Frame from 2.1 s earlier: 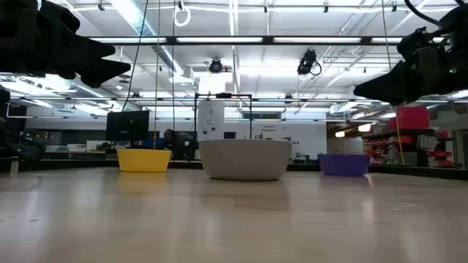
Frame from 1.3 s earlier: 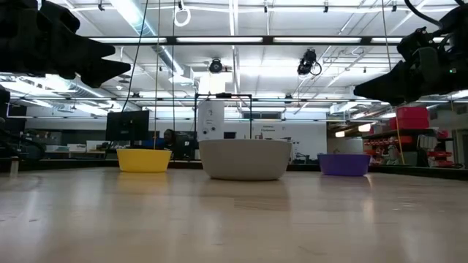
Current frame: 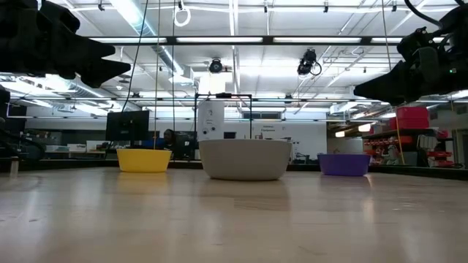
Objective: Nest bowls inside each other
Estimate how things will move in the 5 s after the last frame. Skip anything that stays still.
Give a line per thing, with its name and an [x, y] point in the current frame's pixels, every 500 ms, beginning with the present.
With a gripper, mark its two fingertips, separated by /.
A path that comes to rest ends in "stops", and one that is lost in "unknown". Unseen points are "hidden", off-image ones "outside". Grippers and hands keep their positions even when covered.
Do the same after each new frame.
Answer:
purple bowl: [344, 164] [344, 164] [344, 164] [344, 164] [344, 164] [344, 164] [342, 164] [331, 158] [297, 113] [253, 96] [208, 93]
robot's left gripper: [130, 69]/[115, 54] [130, 66]/[115, 50] [130, 74]/[128, 56] [129, 80]/[130, 62] [129, 80]/[129, 63] [131, 83]/[128, 67] [134, 90]/[131, 76] [137, 74]/[129, 57] [137, 74]/[130, 58] [137, 66]/[129, 48] [137, 58]/[128, 35]
robot's right gripper: [355, 91]/[353, 94] [355, 91]/[353, 94] [352, 86]/[352, 91] [366, 116]/[366, 121] [347, 143]/[350, 142] [339, 161]/[341, 159] [338, 164]/[339, 164] [324, 156]/[324, 156] [290, 107]/[290, 107] [238, 74]/[238, 74] [213, 97]/[213, 97]

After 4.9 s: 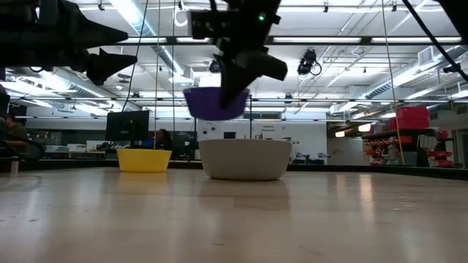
purple bowl: [216, 103] [178, 53] [174, 54] [174, 48] [175, 46] [174, 42] [176, 39] [195, 47] [233, 86] [236, 119] [236, 146]
robot's left gripper: [137, 61]/[128, 40] [141, 52]/[130, 23] [151, 57]/[144, 29] [158, 61]/[156, 40] [170, 56]/[170, 56] [174, 51]/[174, 51] [176, 50]/[176, 50] [191, 63]/[191, 63] [231, 99]/[232, 99] [237, 129]/[237, 129] [228, 158]/[228, 158]
robot's right gripper: [222, 104]/[222, 104] [191, 70]/[191, 70] [186, 71]/[186, 71] [182, 66]/[182, 66] [182, 65]/[182, 65] [179, 69]/[176, 61] [191, 56]/[187, 29] outside [294, 38]/[297, 26] [342, 63]/[343, 50] [352, 82]/[352, 69]

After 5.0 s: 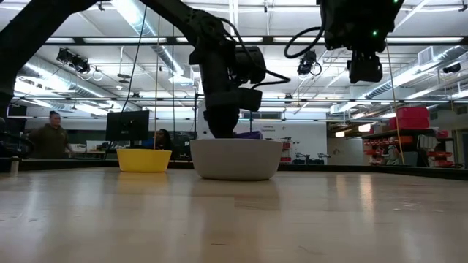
robot's left gripper: [228, 158]/[228, 158] [235, 153]/[235, 153] [245, 139]/[244, 139] [235, 29]/[233, 16] [177, 47]/[169, 30] [166, 74]/[155, 57] [168, 84]/[164, 71] [168, 76]/[157, 62] [159, 106]/[162, 93] [151, 126]/[156, 123] [140, 160]/[144, 161]
robot's right gripper: [352, 82]/[352, 69] [354, 84]/[354, 72] [347, 83]/[349, 70] [338, 81]/[340, 69] [353, 89]/[345, 85] outside outside outside outside outside outside

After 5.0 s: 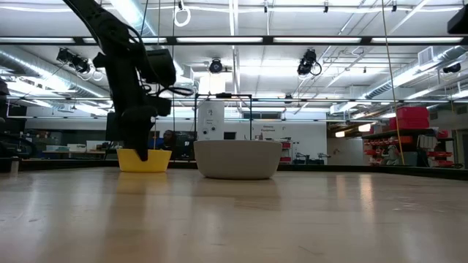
yellow bowl: [144, 160] [145, 159] [181, 113] [184, 110] [188, 106] [194, 98] [199, 92] [205, 90] [213, 91] [226, 102] [238, 129]
robot's left gripper: [140, 160]/[144, 161] [151, 158]/[151, 158] [186, 108]/[186, 108] [181, 110]/[181, 110] [178, 107]/[178, 107] [179, 95]/[179, 95] [181, 91]/[181, 91] [186, 89]/[186, 89] [212, 60]/[201, 60] outside [172, 42]/[171, 43]
robot's right gripper: outside outside [453, 56]/[428, 66] [329, 78]/[319, 80] [270, 77]/[262, 73] [239, 67]/[231, 62] [227, 92]/[218, 84] [214, 88]/[214, 87] [218, 90]/[218, 90] [232, 104]/[232, 104] [240, 126]/[240, 126]

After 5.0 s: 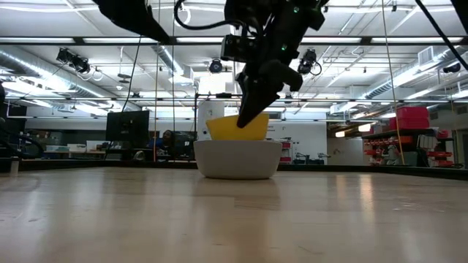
yellow bowl: [238, 129] [239, 137] [240, 145] hidden hidden hidden hidden hidden hidden hidden hidden
blue bowl: hidden hidden hidden hidden hidden hidden hidden hidden [467, 133] [391, 125] [266, 113]
robot's left gripper: [172, 42]/[171, 43] [173, 41]/[173, 42] [174, 41]/[174, 41] [174, 41]/[174, 42] [170, 55]/[165, 48] [131, 94]/[113, 84] [140, 84]/[119, 73] [139, 86]/[119, 77] [140, 86]/[122, 77] [144, 84]/[128, 76] [148, 81]/[134, 76]
robot's right gripper: [240, 126]/[240, 126] [243, 145]/[243, 145] [236, 142]/[234, 140] [233, 142]/[233, 139] [235, 105]/[233, 103] [412, 3]/[380, 39] outside outside outside [348, 87]/[348, 87] [250, 98]/[250, 98]

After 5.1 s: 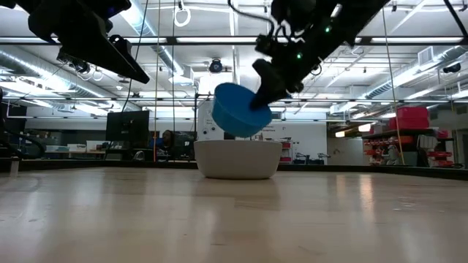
blue bowl: [241, 110] [247, 126] [238, 137] [244, 146] [245, 147] [243, 148] [241, 150] stops
red bowl: hidden hidden hidden hidden hidden hidden hidden hidden hidden [88, 124] [184, 61]
robot's left gripper: [148, 81]/[135, 76] [148, 81]/[135, 76] [148, 81]/[135, 77] [148, 81]/[135, 78] [148, 81]/[137, 79] [145, 85]/[134, 84] [143, 87]/[132, 85] [12, 107]/outside outside [61, 133]/[60, 132] [195, 5]/[195, 5]
robot's right gripper: [250, 107]/[250, 107] [254, 119]/[254, 119] [246, 141]/[246, 141] [252, 147]/[253, 148] [236, 135]/[242, 137] [233, 126]/[240, 125] [231, 124]/[239, 121] [236, 67]/[246, 70] [263, 46]/[275, 56] [273, 50]/[284, 64] [243, 25]/[262, 42]

